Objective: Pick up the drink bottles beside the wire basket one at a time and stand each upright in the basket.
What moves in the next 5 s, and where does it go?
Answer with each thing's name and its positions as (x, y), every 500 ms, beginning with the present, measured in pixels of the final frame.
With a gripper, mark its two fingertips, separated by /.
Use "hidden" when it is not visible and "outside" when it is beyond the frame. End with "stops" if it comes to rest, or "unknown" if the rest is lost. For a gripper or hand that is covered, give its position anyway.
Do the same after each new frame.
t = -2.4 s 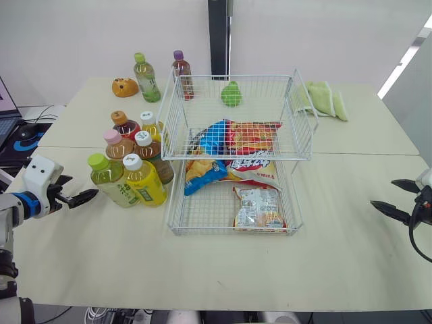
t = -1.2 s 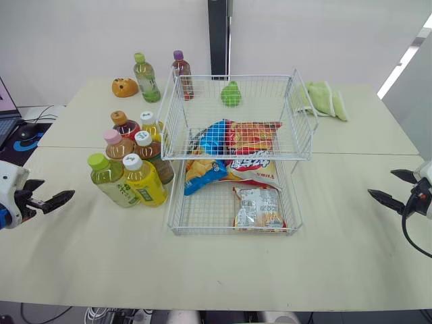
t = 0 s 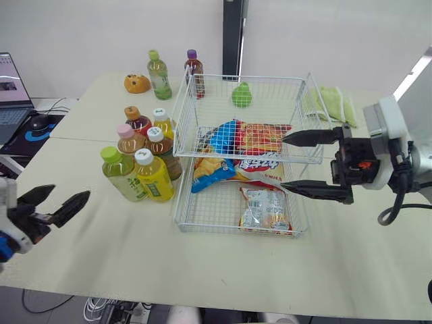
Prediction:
pale green tea bottle with green cap: (126, 176) (126, 176) (126, 176) (126, 176) (121, 172) (96, 152) (80, 106) (125, 45) (193, 35) (253, 58) (300, 76)
left gripper: (55, 186)/(90, 192) (87, 147)/(124, 155) (102, 144)/(136, 152) (110, 142)/(139, 150) (113, 139)/(128, 144) (85, 115)/(102, 120) (65, 55)/(83, 61) outside outside outside (312, 25)/(328, 36)
right gripper: (282, 140)/(280, 184) (282, 139)/(280, 183) (282, 138)/(281, 181) (284, 135)/(282, 178) (286, 133)/(283, 176) (290, 125)/(286, 166) (300, 120)/(295, 160) (313, 121)/(305, 161) (331, 121)/(316, 159) (352, 119)/(330, 154) (366, 117)/(339, 151)

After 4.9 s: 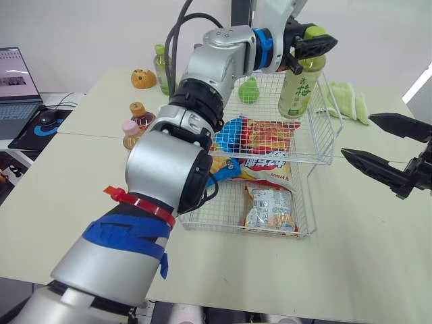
pale green tea bottle with green cap: (301, 76) (295, 77) (291, 77) (293, 77) (296, 79) (293, 78) (293, 78) (294, 78) (296, 78) stops
peach tea bottle with pink cap: (140, 148) (136, 148) (134, 148) (135, 148) (139, 147) (136, 147) (136, 147) (127, 143) (137, 122) (198, 85) (259, 48)
left gripper: (323, 28)/(337, 40) (271, 13)/(290, 19) (197, 11)/(222, 17) (68, 70)/(102, 86) (85, 124)/(116, 133) (110, 119)/(142, 126) (122, 119)/(146, 125) (115, 114)/(131, 118) (124, 86)/(141, 90) (196, 43)/(210, 46) (267, 0)/(280, 1)
right gripper: (369, 117)/(341, 150) (355, 117)/(330, 154) (334, 119)/(313, 160) (290, 128)/(282, 172) (279, 136)/(275, 181) (278, 134)/(274, 178) (277, 133)/(272, 176) (279, 130)/(272, 174) (289, 127)/(280, 170) (310, 120)/(295, 160) (332, 113)/(311, 150)

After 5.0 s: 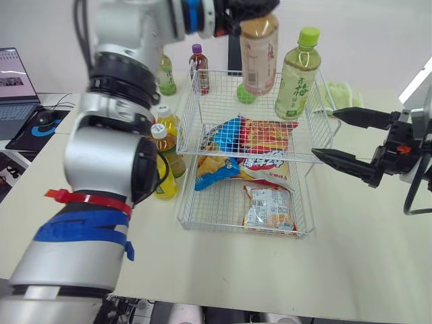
peach tea bottle with pink cap: (259, 48) (261, 65) (259, 71) (255, 74) (255, 74) (255, 74) (255, 74) (255, 74) (255, 74) (255, 74) (260, 74)
red drink bottle with orange cap: (145, 126) (142, 127) hidden hidden hidden (142, 128) (142, 128) (142, 128) (142, 128) (142, 128) (126, 86)
left gripper: (267, 0)/(280, 1) (269, 18)/(282, 28) (267, 18)/(286, 32) (244, 20)/(269, 38) (140, 51)/(172, 67) (36, 82)/(75, 97) (68, 91)/(103, 102) (100, 100)/(131, 108) (119, 103)/(144, 109) (130, 103)/(148, 107) (115, 52)/(131, 53)
right gripper: (332, 113)/(311, 150) (341, 105)/(317, 142) (342, 101)/(317, 137) (337, 98)/(313, 135) (317, 105)/(298, 143) (296, 111)/(282, 151) (283, 115)/(269, 155) (270, 119)/(257, 158) (264, 120)/(251, 160) (263, 121)/(251, 160) (283, 117)/(269, 156)

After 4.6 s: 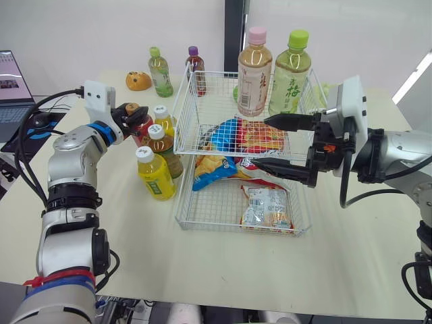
red drink bottle with orange cap: (142, 128) (121, 75) (143, 36) (199, 32) (212, 59) (215, 70) (215, 72) stops
left gripper: (132, 103)/(149, 107) (111, 39)/(127, 40) (98, 0)/(113, 0) (206, 0)/(220, 0) (214, 12)/(229, 21) (204, 3)/(227, 16) (124, 1)/(153, 28) (97, 101)/(124, 119) (124, 134)/(154, 145) (143, 141)/(168, 149) (141, 144)/(160, 151)
right gripper: (263, 121)/(250, 160) (288, 116)/(274, 155) (309, 111)/(292, 148) (320, 109)/(299, 145) (324, 107)/(302, 142) (327, 104)/(304, 139) (321, 98)/(298, 138) (291, 116)/(280, 160) (282, 124)/(275, 169) (283, 123)/(275, 168) (281, 119)/(273, 163)

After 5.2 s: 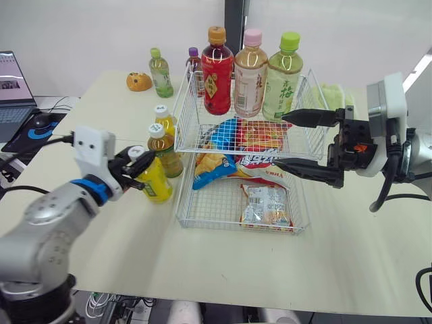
yellow drink bottle with white cap: (151, 176) (111, 74) (171, 24) (230, 63) (277, 95) (277, 96) (277, 96) stops
left gripper: (138, 146)/(156, 151) (82, 14)/(107, 24) outside outside (284, 41)/(299, 60) (244, 22)/(262, 44) (204, 4)/(225, 28) (128, 58)/(155, 78) (121, 109)/(153, 118) (140, 121)/(172, 128) (153, 122)/(176, 130)
right gripper: (281, 117)/(272, 161) (292, 115)/(283, 157) (313, 115)/(299, 155) (326, 115)/(308, 154) (336, 115)/(316, 153) (341, 110)/(320, 150) (345, 106)/(323, 146) (310, 117)/(297, 160) (281, 128)/(272, 174) stops

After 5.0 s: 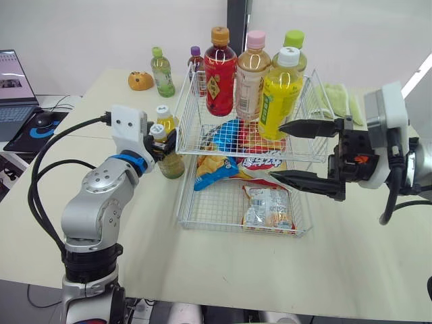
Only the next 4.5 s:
amber tea bottle with dark green label and white cap: (167, 152) (167, 153) (157, 93) (182, 32) (234, 77) (246, 93) (244, 94) stops
left gripper: (154, 122)/(176, 130) (154, 127)/(173, 132) (140, 86)/(160, 95) outside (234, 21)/(251, 39) (246, 45)/(262, 64) (185, 23)/(207, 41) (125, 9)/(154, 25) (92, 101)/(125, 111) (115, 114)/(147, 123)
right gripper: (278, 128)/(269, 173) (281, 121)/(272, 165) (283, 122)/(273, 166) (292, 121)/(280, 163) (311, 115)/(296, 155) (314, 116)/(299, 156) (312, 109)/(297, 151) (309, 103)/(293, 146) (276, 111)/(265, 157) (252, 120)/(243, 170)

